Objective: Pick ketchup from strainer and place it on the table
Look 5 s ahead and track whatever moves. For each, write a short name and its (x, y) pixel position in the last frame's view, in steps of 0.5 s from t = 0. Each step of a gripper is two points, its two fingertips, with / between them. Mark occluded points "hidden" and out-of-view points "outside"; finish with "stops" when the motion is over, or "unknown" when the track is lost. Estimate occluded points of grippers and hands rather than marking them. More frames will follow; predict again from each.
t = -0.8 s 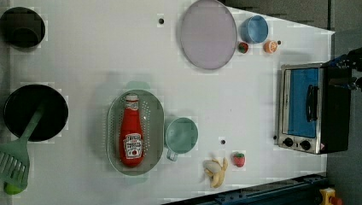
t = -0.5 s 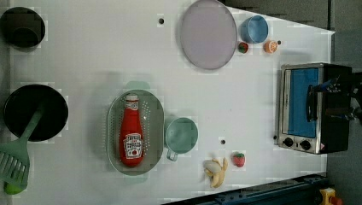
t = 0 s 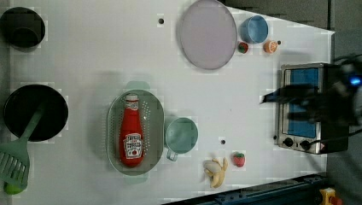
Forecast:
red ketchup bottle: (131, 135) (131, 135) (131, 135) (131, 135) (132, 135) (136, 135) (138, 139) (166, 135) (204, 122) (242, 110) (265, 101)
black robot gripper: (260, 102)/(284, 116) (190, 135)/(196, 137) (139, 150)/(146, 159) (130, 147)/(143, 151) (124, 143)/(142, 143) (128, 138)/(146, 138) (129, 145)/(147, 145) (156, 140)/(172, 142) (195, 126)/(211, 130) (235, 111)/(251, 118) (259, 101)/(274, 108)

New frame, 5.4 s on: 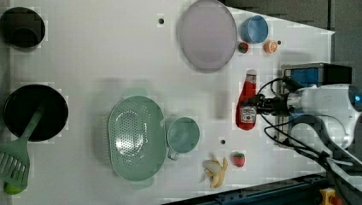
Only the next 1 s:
red ketchup bottle: (247, 103) (236, 104) (238, 104)
black robot gripper: (242, 104)/(256, 109) (234, 105)/(249, 114) (264, 89)/(283, 102)

